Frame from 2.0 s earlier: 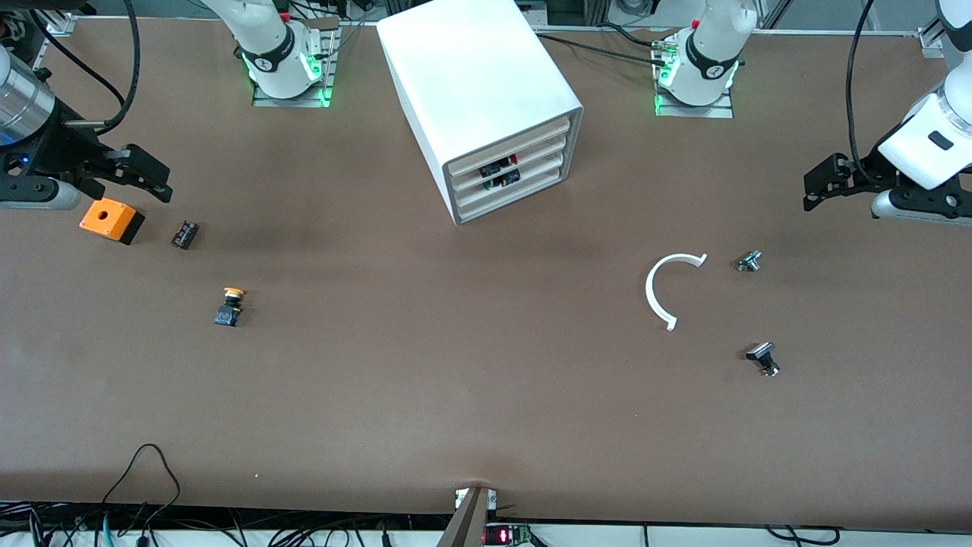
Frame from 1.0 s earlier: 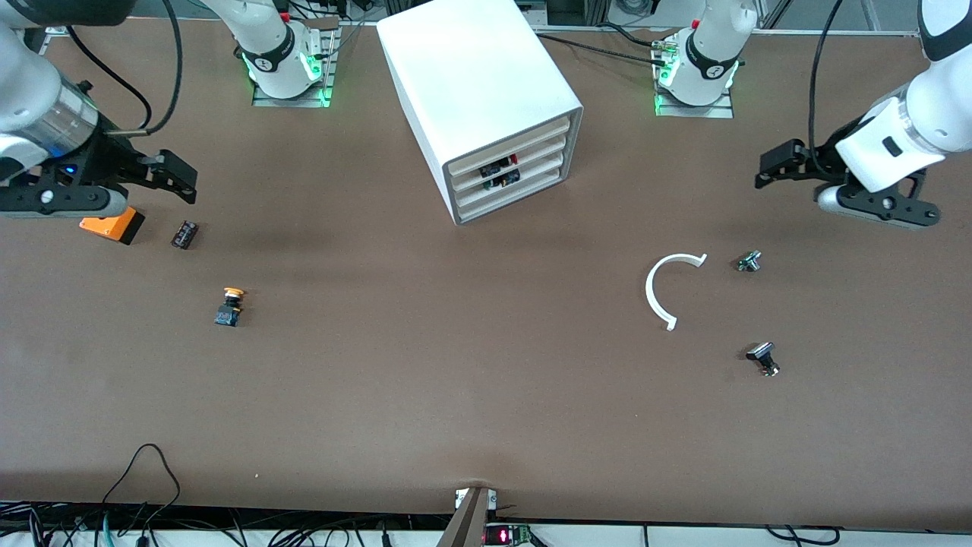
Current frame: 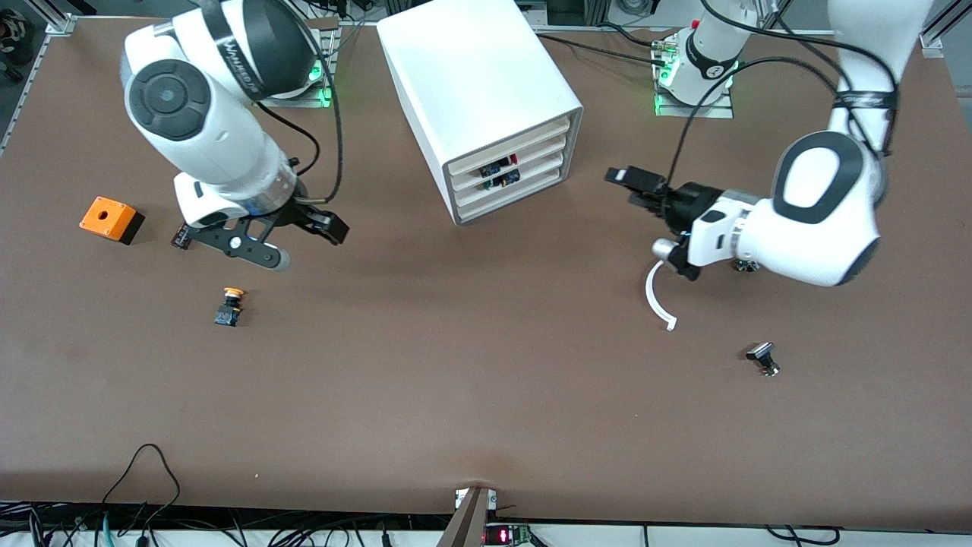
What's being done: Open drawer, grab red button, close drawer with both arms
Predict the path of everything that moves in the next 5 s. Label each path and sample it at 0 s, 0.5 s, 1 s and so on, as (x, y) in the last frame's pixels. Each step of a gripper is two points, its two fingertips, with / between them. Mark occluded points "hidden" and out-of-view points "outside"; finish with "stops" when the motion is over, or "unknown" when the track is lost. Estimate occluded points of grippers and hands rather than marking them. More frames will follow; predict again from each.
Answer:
white drawer: (491, 123) (491, 123) (491, 123) (491, 123) (491, 123) (493, 127) (510, 164) (521, 184) stops
red push button: (498, 166) (498, 166) (498, 166) (498, 166) (498, 166) (500, 169) (517, 208) (530, 228) stops
robot's left gripper: (608, 173)/(629, 194) (549, 167)/(557, 189) (546, 162)/(546, 182) (544, 151)/(544, 167) (537, 148)/(538, 156) (539, 156)/(539, 160) (559, 195)/(560, 199) (573, 217)/(575, 224) (615, 219)/(629, 237) (641, 233)/(670, 244) (697, 254)/(743, 260)
robot's right gripper: (285, 221)/(334, 240) (353, 226)/(396, 253) (392, 218)/(431, 248) (418, 207)/(455, 238) (437, 201)/(473, 233) (447, 211)/(482, 244) (462, 226)/(492, 262) (499, 218)/(525, 254) (509, 210)/(535, 244) (509, 214)/(531, 242) (516, 221)/(527, 235)

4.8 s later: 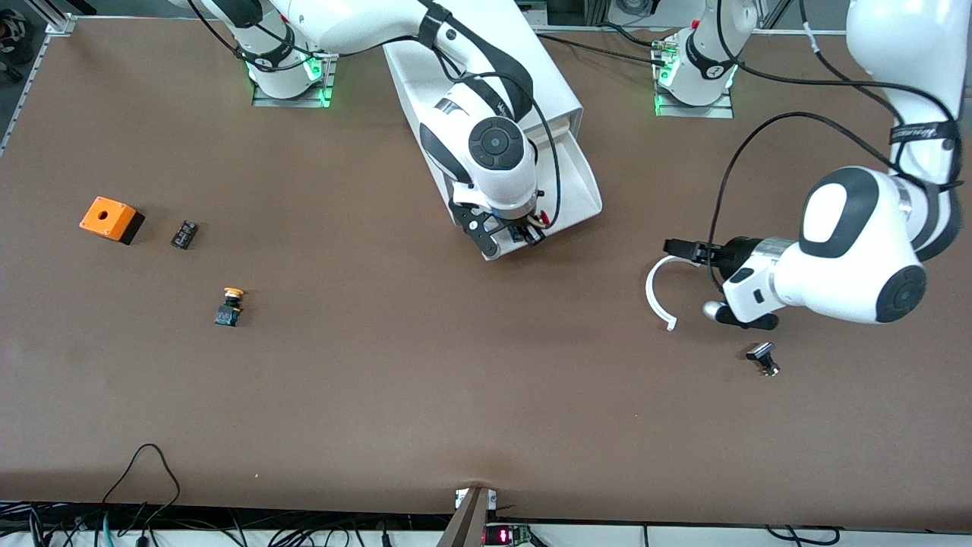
white drawer: (521, 184) (521, 184) (521, 184) (521, 184) (521, 184) (504, 150) (496, 135) (491, 123) stops
red push button: (528, 226) (516, 230) (498, 235) (401, 244) (340, 278) (302, 301) (286, 303) (275, 305) stops
robot's left gripper: (666, 245)/(704, 253) (708, 261)/(762, 267) (678, 281)/(730, 276) (599, 289)/(639, 273) (552, 249)/(590, 234) (528, 206)/(565, 191) (516, 191)/(554, 177) (508, 175)/(545, 161) (513, 172)/(551, 158) (551, 178)/(595, 164) (651, 209)/(705, 204)
robot's right gripper: (513, 218)/(529, 238) (514, 220)/(526, 234) (482, 234)/(497, 248) (386, 251)/(407, 256) (327, 286)/(349, 287) (286, 311)/(306, 310) (258, 314)/(276, 311) (262, 311)/(279, 309) (249, 323)/(288, 318) (196, 312)/(244, 305) (151, 261)/(202, 258)

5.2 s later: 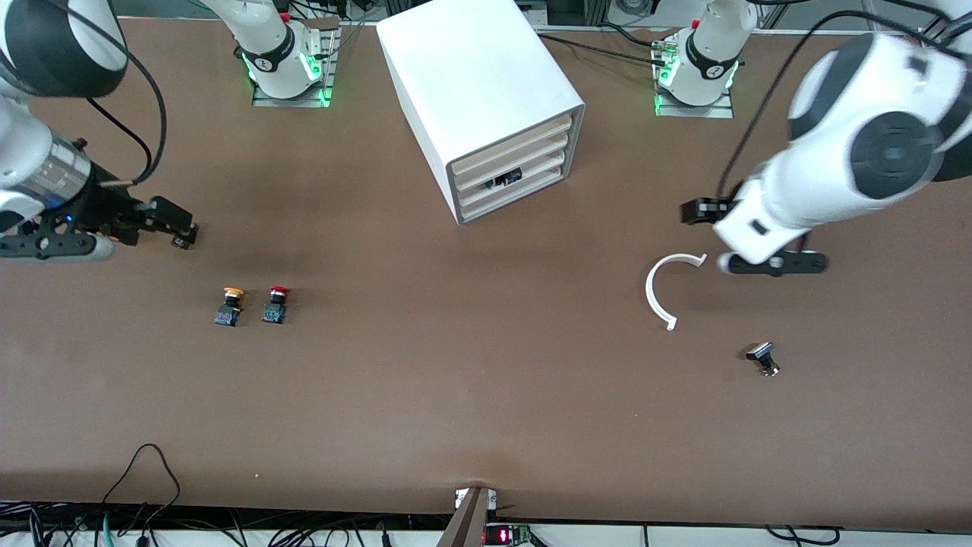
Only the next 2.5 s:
robot's left gripper: (694, 218)/(750, 218) (766, 222)/(825, 230) (808, 222)/(869, 227) (811, 209)/(873, 215) (805, 201)/(866, 207) (804, 201)/(865, 207)
robot's right gripper: (137, 239)/(190, 238) (126, 197)/(182, 201) (95, 181)/(154, 188) stops

